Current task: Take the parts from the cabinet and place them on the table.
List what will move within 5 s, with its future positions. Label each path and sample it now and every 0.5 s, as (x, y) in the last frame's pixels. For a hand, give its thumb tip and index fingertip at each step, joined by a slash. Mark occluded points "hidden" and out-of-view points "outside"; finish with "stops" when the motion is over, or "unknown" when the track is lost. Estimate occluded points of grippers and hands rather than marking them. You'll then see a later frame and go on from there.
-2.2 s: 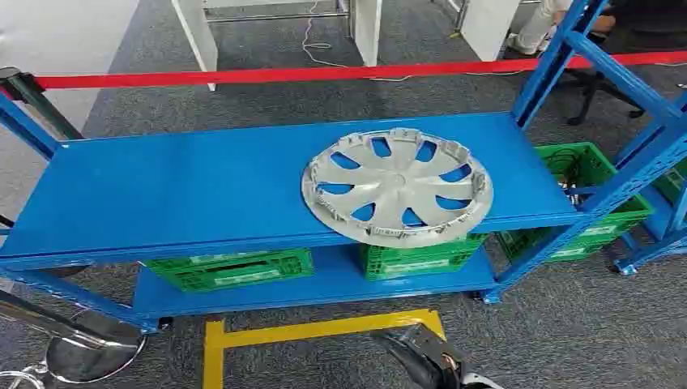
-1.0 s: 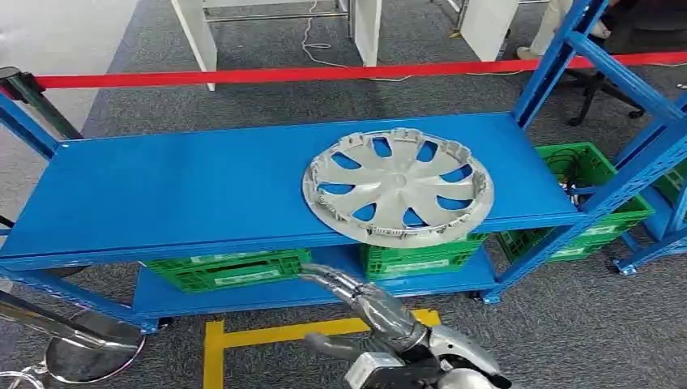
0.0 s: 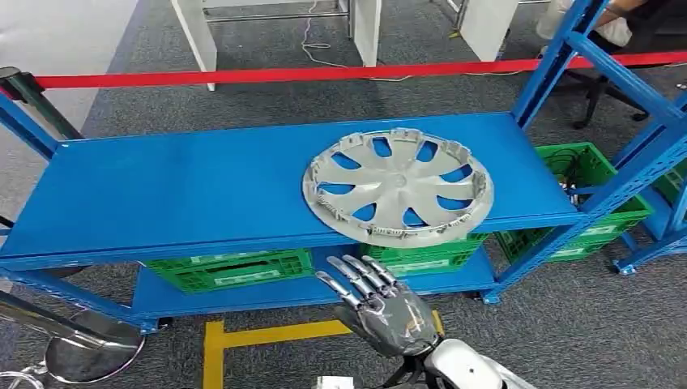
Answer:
gray plastic wheel cover: (398, 188) (398, 188) (398, 188) (399, 188) (399, 188) (399, 188) (399, 188) (399, 188) (400, 190) (397, 194) (391, 200)
right robot hand: (335, 308)/(316, 274) (342, 306)/(319, 270) (356, 274)/(327, 241) (365, 264)/(334, 230) (374, 258)/(345, 227) (383, 252)/(355, 224) (389, 249)/(362, 222) (390, 244)/(362, 222) (390, 240)/(361, 225) (386, 239)/(357, 226) (381, 239)/(350, 224)

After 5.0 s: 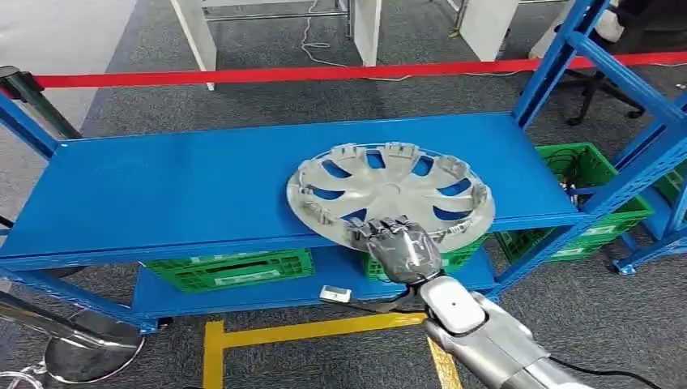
gray plastic wheel cover: (391, 200) (352, 191) (333, 184) (318, 185) (321, 183) (329, 179) (328, 178) (339, 176) (361, 169) (382, 158) (384, 157)
right robot hand: (381, 239)/(350, 224) (369, 237)/(331, 213) (364, 238)/(322, 211) (357, 248)/(311, 223) (369, 251)/(322, 224) (386, 252)/(339, 222) (396, 254)/(349, 222) (407, 250)/(367, 217) (426, 245)/(392, 209) (448, 241)/(416, 202) (448, 240)/(418, 200)

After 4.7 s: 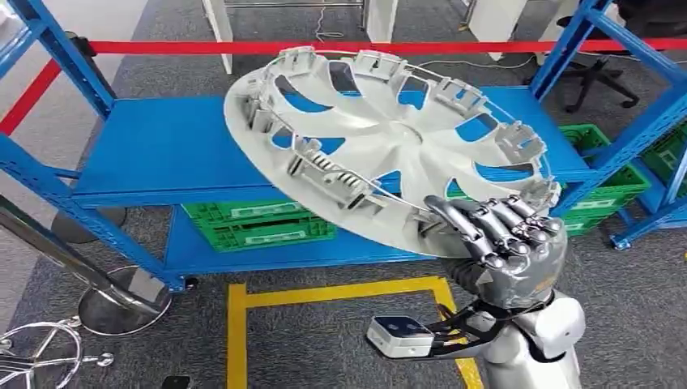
gray plastic wheel cover: (391, 154) (380, 159) (369, 164) (370, 170) (386, 178) (426, 164) (459, 155) (484, 154) (509, 154) (523, 153) (521, 153)
right robot hand: (456, 240)/(426, 200) (443, 240)/(413, 201) (429, 240)/(400, 202) (426, 244)/(398, 205) (438, 251)/(413, 213) (466, 241)/(445, 202) (490, 236)/(473, 195) (508, 236)/(499, 194) (525, 236)/(526, 194) (536, 237)/(541, 194) (536, 237)/(539, 194)

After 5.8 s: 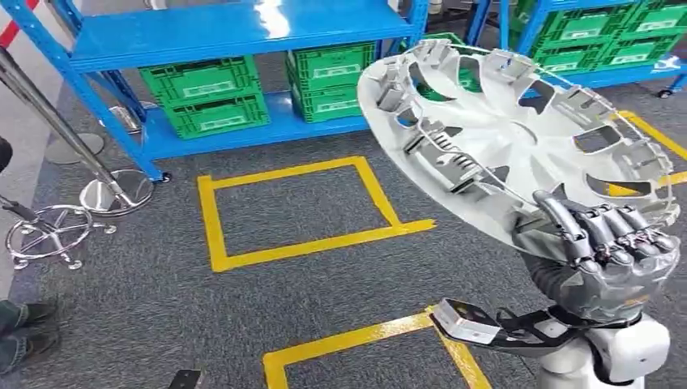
gray plastic wheel cover: (517, 152) (512, 138) (507, 138) (515, 142) (513, 146) (510, 154) (509, 163) (499, 156) (497, 148) (499, 149) (491, 159)
right robot hand: (536, 239)/(536, 196) (533, 243)/(508, 200) (527, 248)/(486, 204) (534, 253)/(494, 208) (532, 258)/(491, 215) (534, 266)/(494, 224) (538, 276)/(499, 234) (528, 265)/(488, 223) (518, 250)/(477, 208) (518, 246)/(479, 205) (518, 257)/(478, 216)

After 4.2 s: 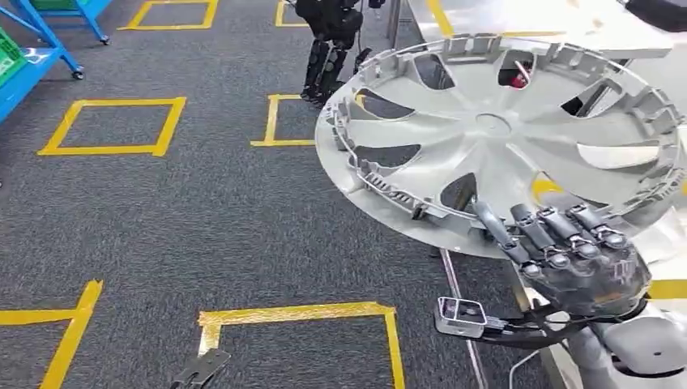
gray plastic wheel cover: (499, 147) (499, 150) (491, 162) (504, 163) (512, 167) (518, 170) stops
right robot hand: (516, 246)/(477, 204) (520, 246)/(481, 205) (521, 260)/(482, 219) (537, 261)/(502, 218) (543, 263)/(510, 220) (547, 266)/(516, 223) stops

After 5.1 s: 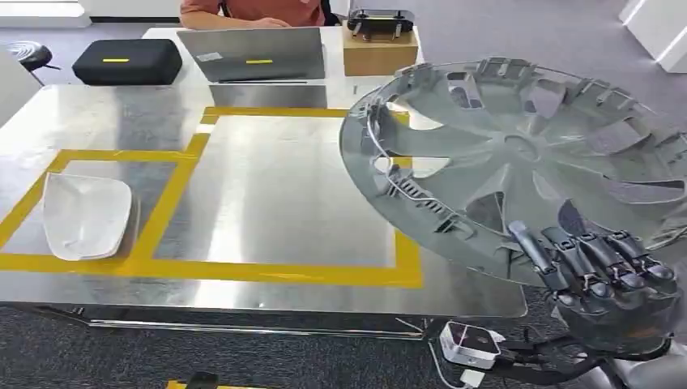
gray plastic wheel cover: (522, 173) (512, 182) (493, 194) (480, 203) (453, 199) (382, 184) (345, 189) (363, 201) (352, 212) (351, 202) (372, 205)
right robot hand: (545, 268)/(513, 225) (535, 260)/(501, 220) (512, 243)/(482, 211) (492, 238)/(466, 212) (467, 234)/(439, 209) (406, 227)/(368, 201) (369, 234)/(328, 211) (381, 242)/(343, 219) (372, 254)/(334, 232) (370, 243)/(332, 219) (384, 245)/(350, 219)

